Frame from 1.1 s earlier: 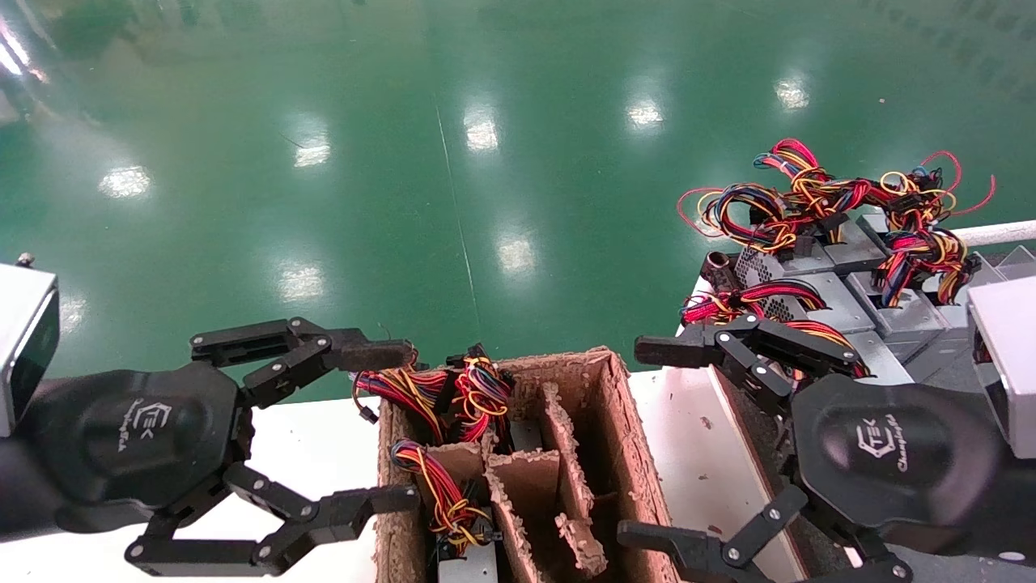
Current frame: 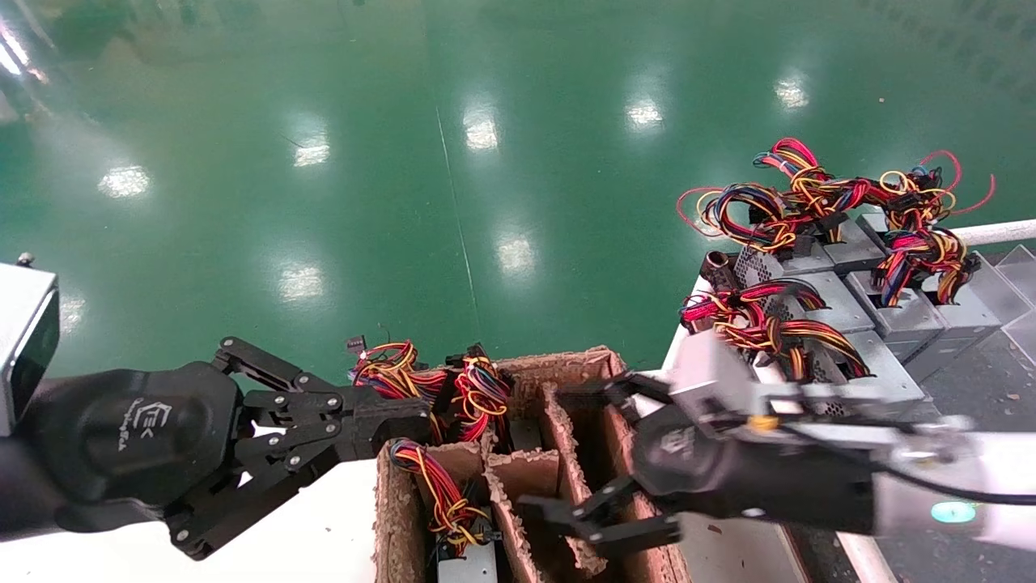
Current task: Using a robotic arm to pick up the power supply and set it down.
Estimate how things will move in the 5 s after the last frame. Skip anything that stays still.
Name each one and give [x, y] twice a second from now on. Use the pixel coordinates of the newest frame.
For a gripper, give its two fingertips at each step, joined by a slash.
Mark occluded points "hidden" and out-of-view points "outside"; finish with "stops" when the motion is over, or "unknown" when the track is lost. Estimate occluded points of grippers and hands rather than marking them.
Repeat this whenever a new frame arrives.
grey power supply with cables: [463, 554] [463, 554] [463, 554] [462, 554] [462, 544] [487, 479] [644, 328] [830, 296] [983, 368] [969, 420] [945, 407]
robot's left gripper: [430, 429]/[430, 410] [430, 428]/[430, 411] [426, 456]/[426, 387] [408, 498]/[411, 357] [394, 520]/[400, 343] stops
robot's right gripper: [526, 507]/[552, 417] [441, 547]/[474, 463] [406, 553]/[438, 481] [406, 535]/[427, 493] [418, 504]/[425, 490] [461, 398]/[464, 393] [641, 184]/[645, 179] [1008, 28]/[1012, 23] outside outside [974, 282]/[977, 279]

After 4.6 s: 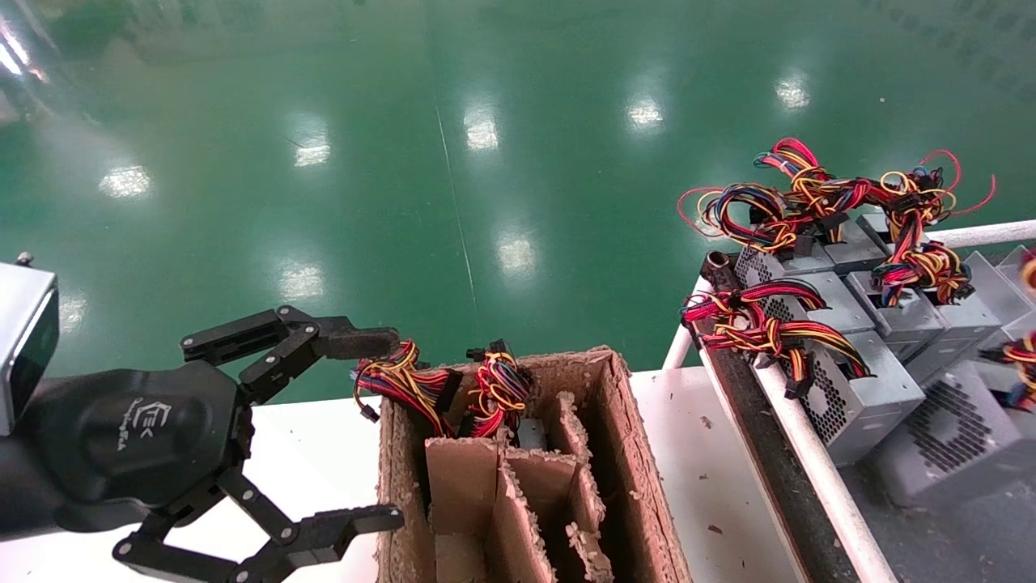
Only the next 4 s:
grey power supply with cables: [958, 429] [941, 401] [928, 378] stops
robot's right gripper: outside [967, 281]/[971, 277] [974, 276]/[984, 263] [909, 292]/[932, 254] [819, 333]/[844, 265] [735, 392]/[754, 299] [653, 485]/[664, 357] [617, 547]/[625, 393] [623, 534]/[631, 386]

